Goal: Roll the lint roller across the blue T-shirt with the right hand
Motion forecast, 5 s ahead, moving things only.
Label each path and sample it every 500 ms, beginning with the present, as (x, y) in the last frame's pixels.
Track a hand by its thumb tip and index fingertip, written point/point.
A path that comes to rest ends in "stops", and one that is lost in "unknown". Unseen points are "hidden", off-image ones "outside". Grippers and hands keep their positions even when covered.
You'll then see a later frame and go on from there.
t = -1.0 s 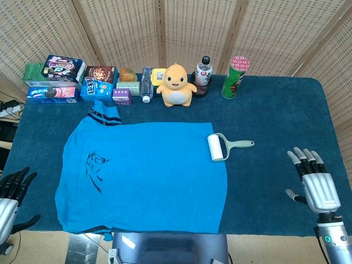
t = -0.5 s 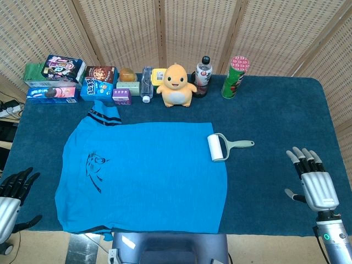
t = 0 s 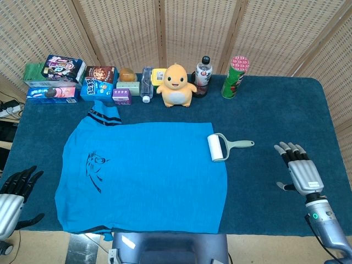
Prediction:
lint roller with green handle: (226, 146) (226, 146) (226, 146) (226, 146) (228, 147) (222, 145) (195, 145) (176, 149) (171, 155) (178, 156) (201, 151)
left robot hand: (43, 215)/(43, 172) (43, 212)/(42, 169) (43, 209)/(41, 166) (43, 208)/(40, 166) (42, 208)/(40, 165) (43, 208)/(41, 166) (43, 209)/(41, 167) (44, 210)/(42, 167) (44, 210)/(42, 167) (45, 211)/(43, 168) (46, 212)/(46, 169)
right robot hand: (277, 183)/(275, 146) (261, 167)/(255, 133) (243, 161)/(234, 131) (236, 163)/(229, 139) (237, 153)/(232, 139) (230, 151)/(224, 139) (204, 150)/(196, 138) (184, 153)/(176, 141) (177, 159)/(169, 147) (183, 160)/(176, 148) (206, 155)/(199, 144)

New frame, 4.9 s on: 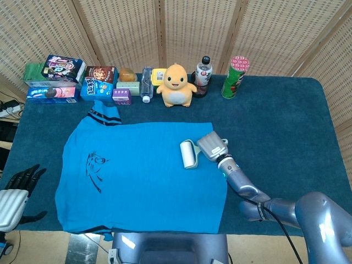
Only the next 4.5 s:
lint roller with green handle: (199, 152) (207, 149) (190, 152) (174, 158) (178, 159) (210, 153) (224, 149) (243, 138) (247, 139) (246, 140)
right robot hand: (204, 156)/(197, 144) (211, 153)/(205, 142) (193, 156)/(186, 145) (177, 161)/(170, 150) (181, 161)/(174, 150) (213, 154)/(207, 143) (228, 150)/(222, 138) (248, 141)/(244, 129) (250, 148)/(243, 121) (258, 153)/(252, 117)

